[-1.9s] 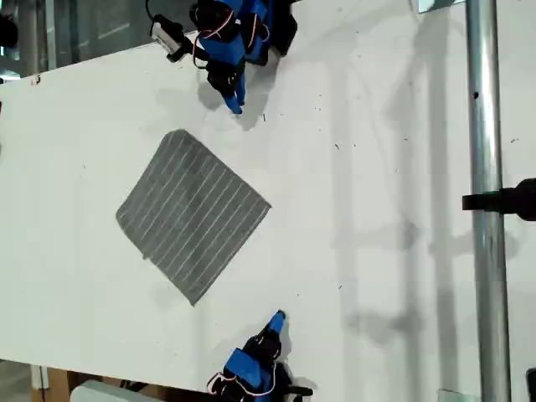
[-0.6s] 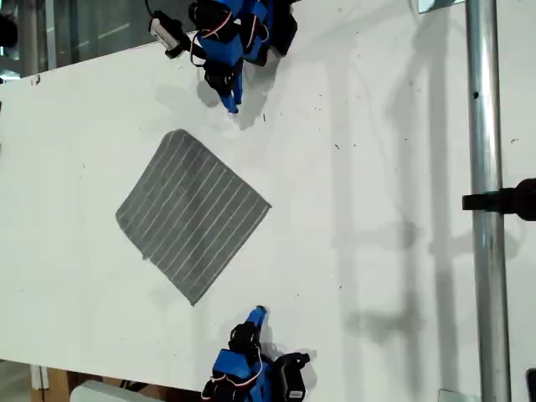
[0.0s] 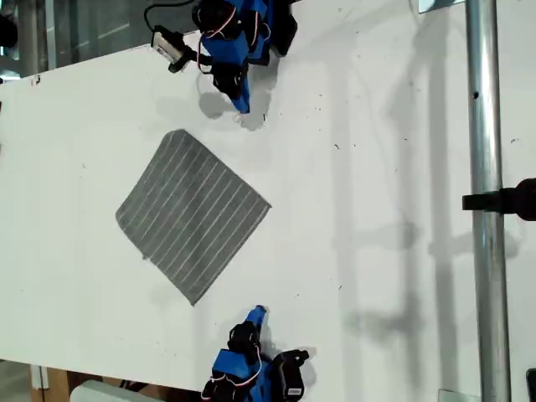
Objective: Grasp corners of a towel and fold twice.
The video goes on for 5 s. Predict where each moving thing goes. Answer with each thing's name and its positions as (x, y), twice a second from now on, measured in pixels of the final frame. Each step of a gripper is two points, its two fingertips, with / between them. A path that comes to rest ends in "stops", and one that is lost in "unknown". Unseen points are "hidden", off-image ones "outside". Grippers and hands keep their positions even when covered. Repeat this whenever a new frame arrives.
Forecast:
gray striped towel: (192, 214) (192, 214) (192, 214) (191, 214) (191, 214) (193, 207) (205, 222) (212, 225) stops
robot's left gripper: (260, 308)/(260, 308) (255, 310)/(255, 310) (262, 294)/(262, 294) (264, 289)/(264, 286) (264, 289)/(264, 287) (263, 283)/(263, 281) (263, 273)/(263, 271) (248, 288)/(249, 287) (240, 286)/(249, 270) (231, 281)/(242, 266) (250, 265)/(259, 248)
robot's right gripper: (242, 112)/(242, 112) (225, 116)/(225, 116) (176, 114)/(177, 98) (168, 127)/(168, 100) (173, 138)/(172, 122) (182, 146)/(182, 146) (209, 169)/(209, 168) (221, 173)/(221, 172) stops

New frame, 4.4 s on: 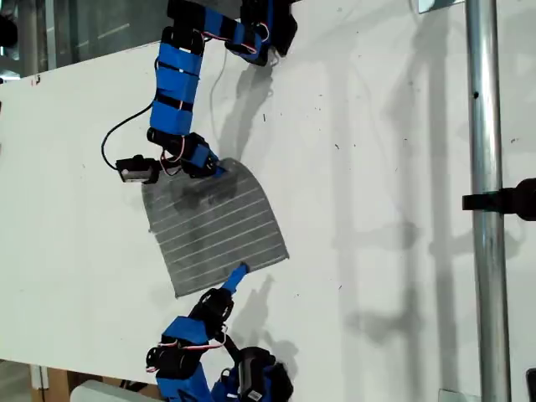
gray striped towel: (212, 225) (212, 225) (213, 225) (211, 224) (226, 220) (243, 213) (235, 209) (221, 206) (220, 206) (209, 208) (209, 208)
robot's left gripper: (232, 281)/(243, 267) (243, 267)/(253, 250) (271, 265)/(282, 247) (275, 259)/(280, 250) (276, 257)/(276, 256) (297, 290)/(298, 290) (240, 268)/(241, 268) (197, 264)/(197, 264) (217, 275)/(217, 274) (189, 281)/(189, 280) (200, 276)/(200, 276)
robot's right gripper: (218, 172)/(218, 171) (218, 171)/(218, 171) (219, 171)/(219, 171) (219, 170)/(219, 169) (230, 172)/(229, 172) (288, 156)/(288, 156) (224, 159)/(224, 158) (172, 152)/(172, 152) (203, 149)/(203, 148) (173, 158)/(173, 158) (179, 157)/(179, 156)

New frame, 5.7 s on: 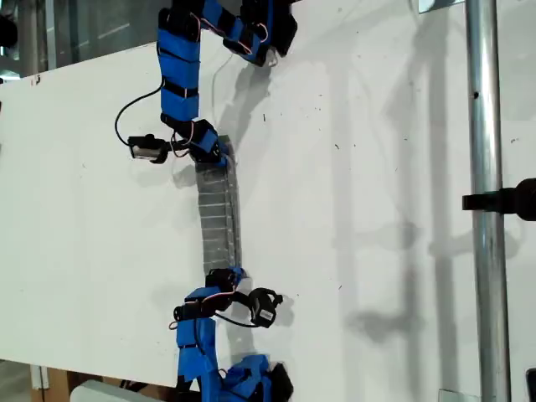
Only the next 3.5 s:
gray striped towel: (219, 207) (223, 199) (224, 199) (226, 197) (233, 178) (240, 180) (234, 211) (236, 212)
robot's left gripper: (240, 276)/(240, 276) (231, 296)/(232, 277) (240, 307)/(240, 297) (254, 308)/(253, 303) (257, 307)/(256, 303) (259, 306)/(258, 302) (262, 306)/(261, 301) (263, 304)/(262, 300)
robot's right gripper: (222, 150)/(222, 148) (217, 128)/(215, 102) (217, 105)/(221, 74) (211, 145)/(215, 127) (221, 116)/(221, 115) (212, 156)/(212, 156) (199, 208)/(199, 208) (190, 250)/(192, 245)

